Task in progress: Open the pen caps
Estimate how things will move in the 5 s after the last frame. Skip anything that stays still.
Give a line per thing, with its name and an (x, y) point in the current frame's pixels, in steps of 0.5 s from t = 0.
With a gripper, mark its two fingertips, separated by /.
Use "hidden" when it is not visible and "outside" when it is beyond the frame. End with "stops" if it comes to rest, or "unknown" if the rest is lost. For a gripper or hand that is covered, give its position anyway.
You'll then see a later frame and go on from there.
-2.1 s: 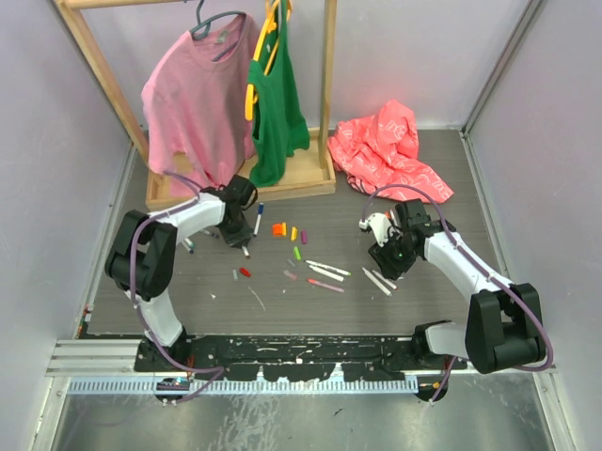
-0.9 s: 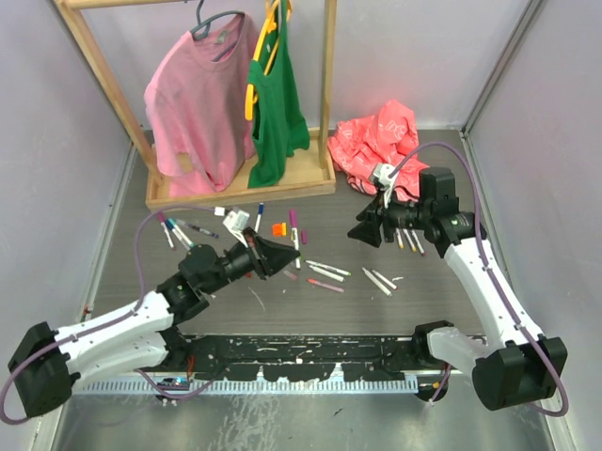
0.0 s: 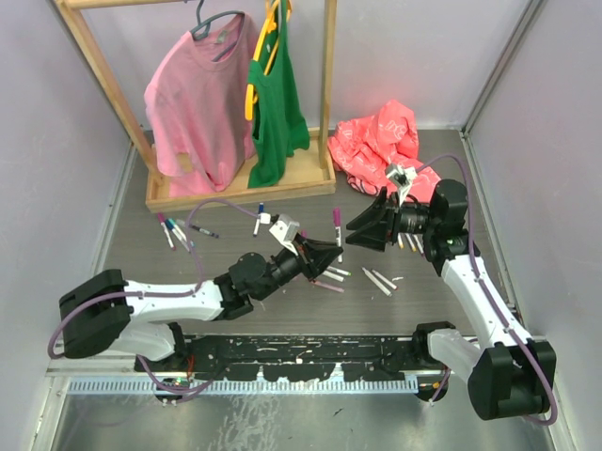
white marker with magenta tip: (339, 241) (348, 239) (350, 239) (351, 242) (351, 245) (349, 249) (347, 252) (346, 254) (342, 251) (338, 247) (353, 247)
magenta pen cap: (337, 217) (345, 215) (347, 216) (346, 218) (346, 221) (343, 224) (341, 227) (340, 228) (319, 211) (280, 180) (261, 181)
robot's left gripper: (339, 245)/(342, 247) (349, 244)/(351, 246) (351, 243)/(354, 244) (333, 239)/(354, 255) (312, 220)/(327, 237) (337, 223)/(347, 234) (348, 226)/(352, 230) (351, 228)/(351, 228) (334, 219)/(335, 220) (291, 172)/(292, 174) (268, 198)/(270, 199)
robot's right gripper: (346, 238)/(347, 226) (344, 238)/(344, 231) (342, 236)/(342, 234) (342, 241)/(342, 238) (342, 245)/(342, 242) (340, 251)/(339, 248) (338, 252)/(338, 249) (338, 253)/(338, 251) (333, 246)/(332, 243) (330, 252)/(330, 249) (343, 248)/(344, 246)

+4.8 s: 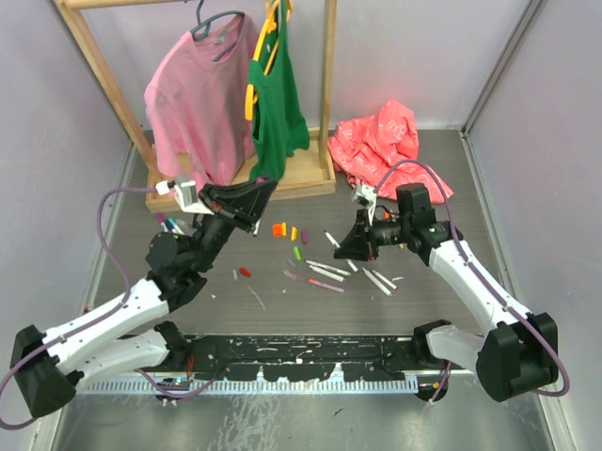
white marker with magenta tip: (340, 251) (381, 240) (396, 267) (396, 272) stops
magenta pen cap: (261, 181) hidden hidden hidden hidden hidden hidden hidden hidden hidden (259, 272)
robot's left gripper: (272, 177)/(274, 178) (268, 242)/(270, 242) (262, 260)/(264, 259) (265, 261)/(266, 261) (264, 261)/(266, 261) (264, 262)/(266, 262) (265, 266)/(267, 266) (258, 267)/(261, 267) (252, 267)/(254, 266) (251, 272)/(254, 271) (249, 272)/(258, 269)
robot's right gripper: (335, 254)/(335, 251) (375, 240)/(377, 238) (393, 269)/(396, 267) (394, 274)/(396, 272) (392, 277)/(395, 274) (392, 277)/(395, 274) (391, 273)/(397, 267) (390, 269)/(399, 260) stops

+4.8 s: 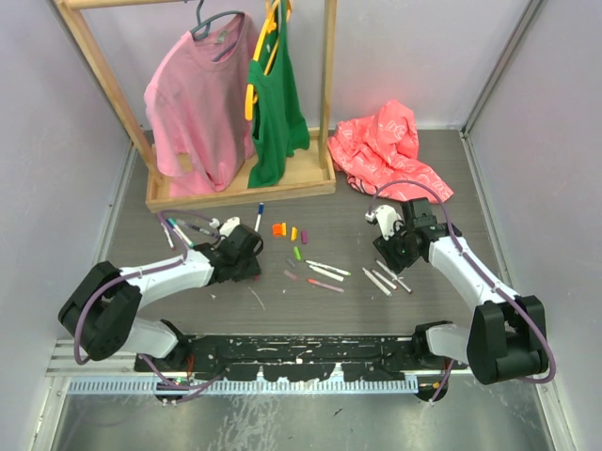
white marker with blue tip: (258, 223) (258, 223) (258, 223) (258, 223) (257, 223) (255, 226) (257, 231) (282, 234) (307, 238) (331, 240) (345, 240)
blue pen cap: (261, 209) (261, 209) (261, 209) hidden hidden hidden hidden hidden hidden (332, 219) (345, 219)
robot's left gripper: (249, 272)/(258, 269) (247, 266)/(262, 262) (237, 240)/(264, 238) (243, 228)/(266, 229) (251, 230)/(261, 231) (254, 230)/(256, 230) (250, 238)/(252, 238) (265, 235)/(266, 235) (304, 244)/(305, 245) (333, 249)/(334, 250) (348, 249)/(349, 250)
robot's right gripper: (390, 267)/(400, 257) (389, 267)/(399, 257) (389, 267)/(399, 257) (388, 267)/(398, 257) (388, 267)/(398, 257) (387, 267)/(397, 257) (385, 266)/(395, 256) (362, 240)/(370, 228) (351, 238)/(355, 224) (349, 241)/(349, 225) (345, 240)/(346, 227)

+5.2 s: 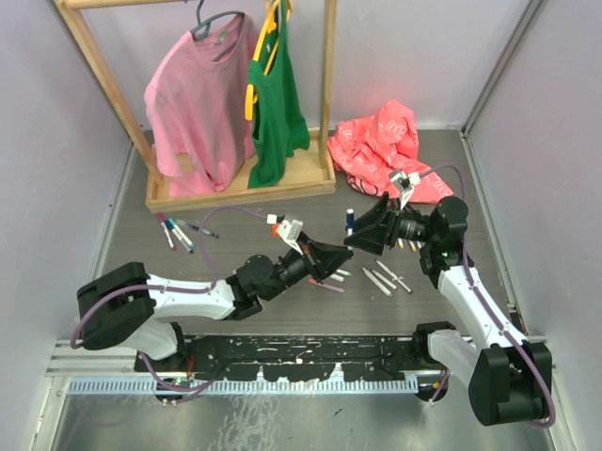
white marker with blue tip: (350, 240) (350, 240) (351, 241) (351, 241) (350, 242) (350, 243) (350, 243) (350, 243) (348, 240) (344, 232) (339, 223)
blue pen cap: (350, 219) (350, 219) (350, 220) (349, 220) (349, 220) (349, 221) (349, 222) (348, 222) (345, 219) (339, 211) (332, 203)
robot's left gripper: (351, 250)/(351, 251) (352, 248)/(353, 248) (350, 246)/(354, 249) (340, 244)/(351, 254) (318, 226)/(333, 240) (329, 211)/(344, 220) (345, 219)/(354, 221) (352, 220)/(354, 221) (348, 213)/(349, 213) (340, 198)/(341, 199) (331, 196)/(333, 196)
robot's right gripper: (344, 239)/(346, 227) (342, 238)/(342, 234) (342, 238)/(342, 236) (341, 240)/(342, 239) (341, 241)/(342, 239) (341, 242)/(342, 240) (341, 243)/(342, 241) (341, 243)/(342, 242) (339, 239)/(340, 237) (335, 226)/(335, 224) (330, 223)/(331, 221)

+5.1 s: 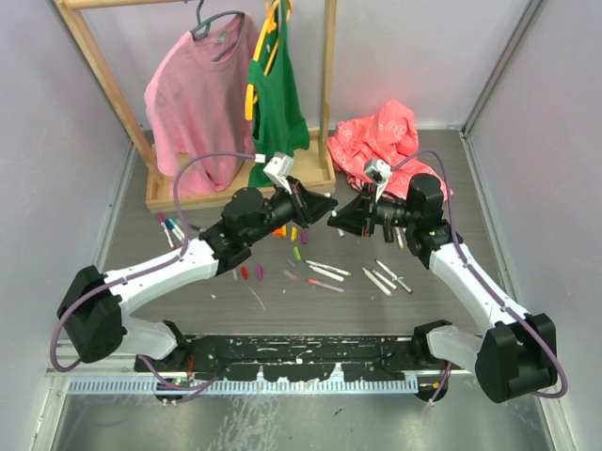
white marker with blue tip: (338, 221) (337, 219) (335, 215) (336, 205) (335, 197) (334, 190) (317, 243) (289, 329) (294, 376) (314, 385) (322, 384)
blue pen cap: (330, 201) (329, 199) (328, 196) (329, 186) (329, 177) (328, 170) (311, 170) (284, 172) hidden hidden hidden
robot's left gripper: (330, 195)/(332, 195) (329, 193)/(331, 194) (327, 189)/(329, 190) (327, 177)/(329, 178) (329, 167)/(331, 168) (327, 163)/(329, 163) (325, 159)/(327, 160) (279, 140)/(281, 140) (269, 231)/(271, 231) (267, 262)/(269, 261) (270, 266)/(272, 265)
robot's right gripper: (330, 222)/(331, 220) (329, 221)/(330, 218) (328, 218)/(329, 215) (329, 208)/(330, 206) (330, 201)/(331, 198) (329, 199)/(330, 196) (329, 198)/(330, 195) (341, 237)/(342, 236) (338, 251)/(339, 248) stops

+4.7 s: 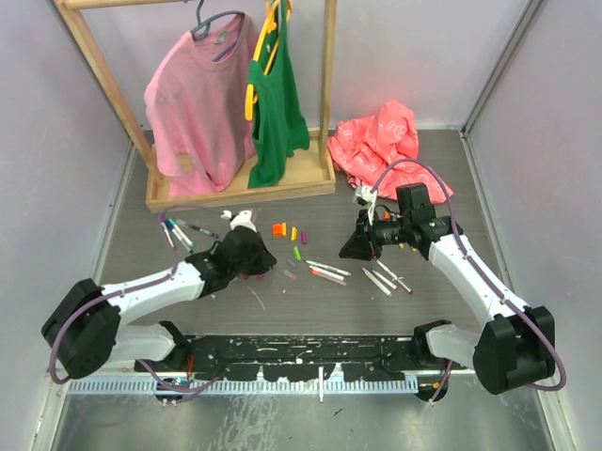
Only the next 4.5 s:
robot's left gripper: (271, 261)/(273, 260) (268, 269)/(270, 269) (266, 270)/(268, 270) (265, 270)/(269, 269) (264, 271)/(270, 270) (266, 269)/(273, 269) stops

